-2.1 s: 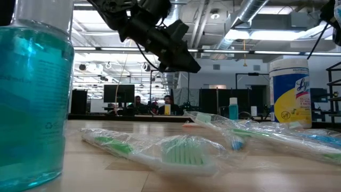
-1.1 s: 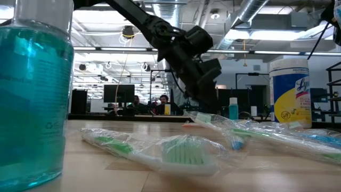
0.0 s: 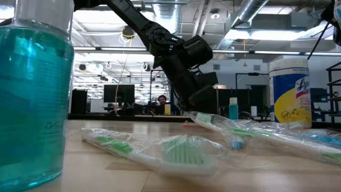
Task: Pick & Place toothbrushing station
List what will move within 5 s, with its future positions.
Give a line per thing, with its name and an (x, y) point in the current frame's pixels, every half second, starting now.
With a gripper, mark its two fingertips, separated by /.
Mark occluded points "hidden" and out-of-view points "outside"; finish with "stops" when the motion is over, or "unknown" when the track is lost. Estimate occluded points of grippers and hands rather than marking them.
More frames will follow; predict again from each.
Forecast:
orange toothbrush in plastic wrapper: (217, 125) (218, 124) (228, 97) (241, 50) (254, 10) hidden hidden hidden hidden hidden hidden
robot's left gripper: (207, 126)/(210, 127) (209, 125)/(210, 125) (218, 96)/(218, 96) (230, 47)/(230, 47) (247, 9)/(247, 9) outside outside outside outside outside outside
robot's right gripper: outside/(330, 14) outside/(330, 14) outside/(330, 14) (340, 0)/(328, 14) outside/(311, 8) outside outside outside outside outside outside

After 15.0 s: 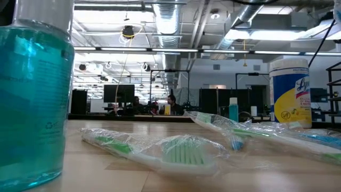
green toothbrush in plastic wrapper: (263, 137) (263, 137) (263, 137) (263, 137) (264, 137) (267, 138) (270, 139) (270, 133) (257, 109) (213, 41) (229, 22)
robot's left gripper: outside outside (213, 73)/(216, 64) (188, 104)/(190, 101) (187, 115)/(189, 114) (195, 122)/(198, 122) (198, 118)/(201, 118) (201, 116)/(201, 116) (215, 69)/(215, 69) outside outside

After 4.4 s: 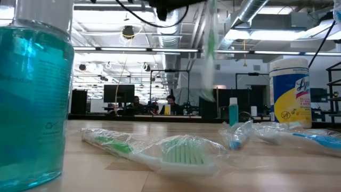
green toothbrush in plastic wrapper: (210, 45) (226, 26) (242, 6) (242, 7) (240, 9) (234, 12) (229, 15) (234, 14) (267, 7) (289, 10) (312, 17)
robot's right gripper: outside outside outside outside outside outside outside outside outside outside (301, 2)/(301, 2)

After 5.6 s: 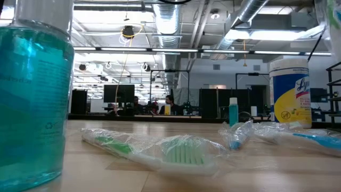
green toothbrush in plastic wrapper: (332, 22) (336, 29) (336, 35) (337, 41) (337, 45) (337, 48) (338, 51) stops
robot's left gripper: outside outside outside outside outside outside outside (226, 21)/(227, 18) (230, 75)/(232, 73) (237, 113)/(240, 111) (232, 124)/(242, 120)
robot's right gripper: (322, 1)/(322, 1) (327, 9)/(327, 9) (327, 29)/(327, 30) (332, 39)/(332, 39) (337, 35)/(328, 42) outside/(330, 33) outside/(336, 24) outside/(340, 20) outside outside/(338, 22) outside/(339, 21)

